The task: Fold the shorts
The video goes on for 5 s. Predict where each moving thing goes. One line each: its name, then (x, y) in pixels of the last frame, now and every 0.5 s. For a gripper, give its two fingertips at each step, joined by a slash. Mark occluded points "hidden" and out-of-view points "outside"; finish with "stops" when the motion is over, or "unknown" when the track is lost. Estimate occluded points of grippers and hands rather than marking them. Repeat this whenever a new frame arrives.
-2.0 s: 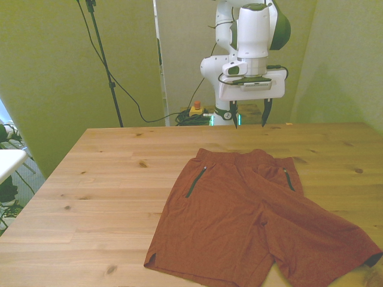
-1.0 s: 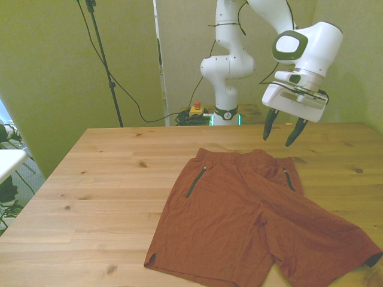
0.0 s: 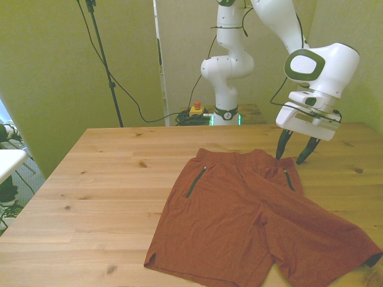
rust-brown shorts: (254, 224) (254, 223) (254, 223) (254, 218) (254, 212) (250, 206) (233, 200) stops
gripper: (279, 157)/(298, 161) (275, 158)/(293, 162) (279, 160)/(286, 161) (274, 149)/(275, 149) (276, 138)/(276, 138) (255, 107)/(255, 107) (204, 115)/(204, 115) (191, 132)/(192, 132) (181, 129)/(190, 130) (226, 119)/(246, 127) (279, 148)/(295, 152)

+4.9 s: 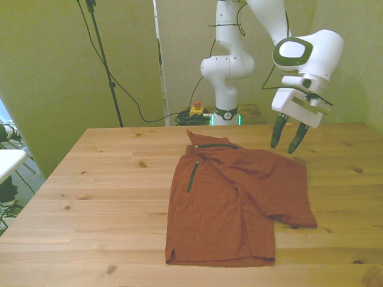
rust-brown shorts: (231, 202) (231, 202) (231, 202) (231, 202) (231, 202) (231, 202) (226, 204) (221, 206) (216, 209) stops
gripper: (270, 144)/(286, 150) (284, 159)/(298, 163) (275, 162)/(289, 168) (285, 167)/(297, 173) (288, 172)/(295, 175) (292, 175)/(292, 175) (267, 161)/(267, 161) (218, 159)/(218, 159) (190, 179)/(190, 179) (173, 191)/(175, 192) (177, 184)/(191, 191)

